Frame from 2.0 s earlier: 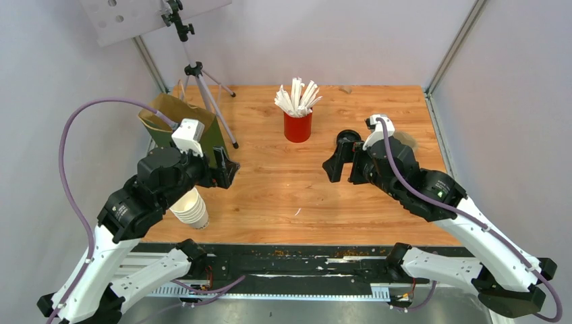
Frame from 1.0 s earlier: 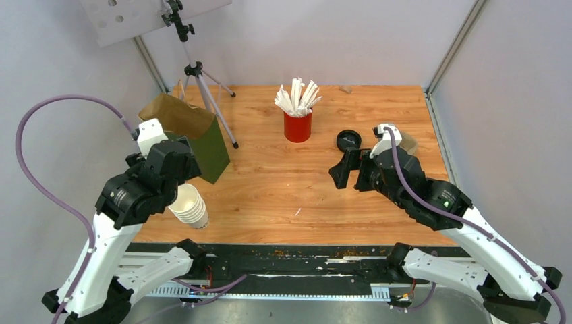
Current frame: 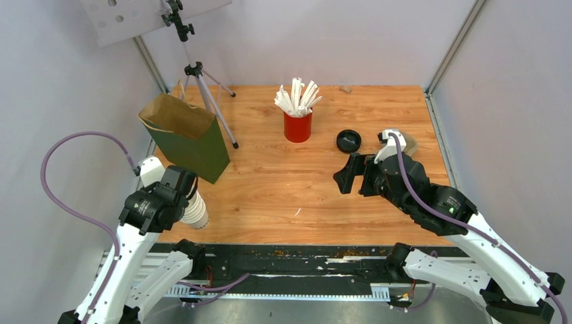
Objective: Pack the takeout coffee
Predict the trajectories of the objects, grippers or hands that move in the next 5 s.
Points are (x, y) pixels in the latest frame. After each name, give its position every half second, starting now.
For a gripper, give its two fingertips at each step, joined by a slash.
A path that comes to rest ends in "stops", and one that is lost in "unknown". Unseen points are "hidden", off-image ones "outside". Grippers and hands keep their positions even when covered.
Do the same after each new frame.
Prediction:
white paper cup: (187, 204) (185, 201) (181, 193) (175, 171) (249, 184) (286, 183) (302, 190) (301, 196) stops
robot's left gripper: (164, 206)/(173, 201) (167, 201)/(167, 201) (159, 193)/(159, 193) (155, 173)/(155, 173) (235, 174)/(235, 174) (282, 168)/(282, 168) (292, 183)/(293, 183) (279, 175)/(296, 184) (237, 158)/(262, 171) (219, 175)/(244, 190) (212, 179)/(237, 193)
robot's right gripper: (335, 175)/(363, 174) (335, 176)/(363, 175) (337, 175)/(366, 174) (345, 171)/(373, 170) (339, 175)/(367, 174) (342, 180)/(369, 179) (343, 183)/(370, 181) (343, 184)/(370, 182) (334, 175)/(360, 172) (357, 147)/(364, 147) (360, 139)/(367, 139)

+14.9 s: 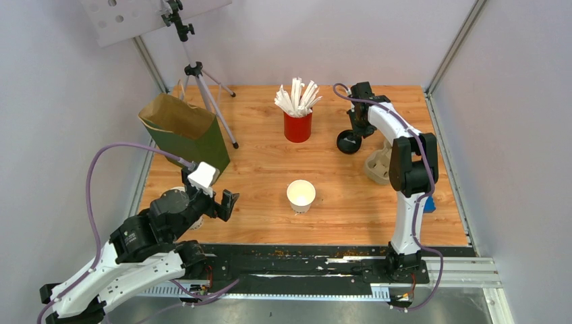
black plastic lid: (349, 141) (349, 141) (349, 142) (349, 142) (351, 141) (352, 140) (350, 140) (328, 155) (307, 169) (287, 180) (282, 179)
robot's left gripper: (213, 179)/(238, 193) (213, 179)/(238, 193) (213, 179)/(238, 193) (213, 179)/(238, 193) (213, 179)/(238, 193) (214, 179)/(239, 194) (215, 179)/(239, 194) (220, 163)/(246, 180) (270, 179)/(277, 199) (283, 188)/(281, 204) (283, 191)/(282, 201)
robot's right gripper: (360, 138)/(364, 137) (360, 138)/(364, 137) (360, 140)/(364, 139) (362, 140)/(363, 140) (363, 138)/(364, 138) (364, 136)/(365, 136) (364, 133)/(365, 133) (355, 135)/(356, 135) (312, 173)/(313, 173) (299, 178)/(300, 178) (296, 179)/(296, 179)

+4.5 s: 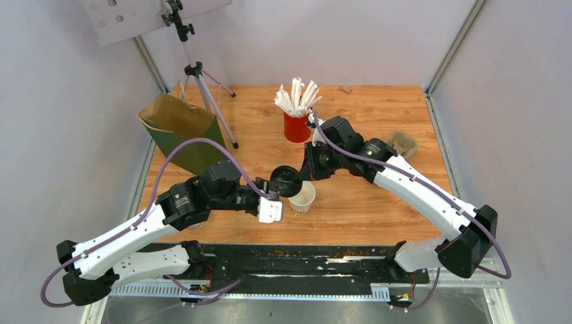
black plastic lid: (285, 181) (282, 179) (279, 178) (268, 166) (278, 157) (284, 153) (284, 155) (283, 156) stops
robot's left gripper: (283, 188)/(282, 203) (283, 192)/(282, 200) (283, 193)/(283, 193) (275, 171)/(275, 171) (280, 149)/(280, 149) (280, 143)/(280, 143) (279, 144)/(279, 144) (278, 146)/(278, 146) stops
robot's right gripper: (299, 178)/(299, 178) (296, 179)/(296, 179) (294, 175)/(302, 174) (308, 162)/(328, 149) (306, 176)/(323, 144) (288, 178)/(303, 144) (280, 175)/(296, 140) (280, 174)/(293, 144) (280, 174)/(292, 145) (277, 175)/(291, 140) (274, 178)/(287, 142)

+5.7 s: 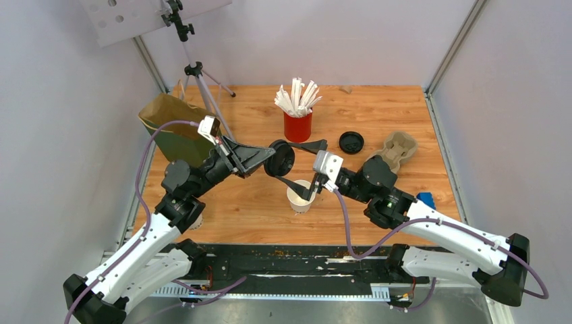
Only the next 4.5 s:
black plastic lid: (280, 158) (281, 157) (291, 166) (298, 178) (300, 186) (300, 189) stops
robot's left gripper: (273, 148)/(273, 148) (274, 148)/(272, 145) (259, 148)/(273, 145) (211, 152)/(237, 158) (202, 159)/(229, 167) (201, 158)/(229, 166) (201, 158)/(229, 166) (202, 158)/(229, 166) (205, 158)/(232, 167) (246, 168)/(263, 174)
robot's right gripper: (275, 175)/(286, 145) (276, 172)/(288, 144) (288, 179)/(303, 157) (292, 186)/(310, 171) (293, 192)/(311, 178) (293, 197)/(310, 183) (292, 199)/(309, 185) (292, 199)/(309, 185) (289, 198)/(309, 181) (308, 183)/(322, 176)

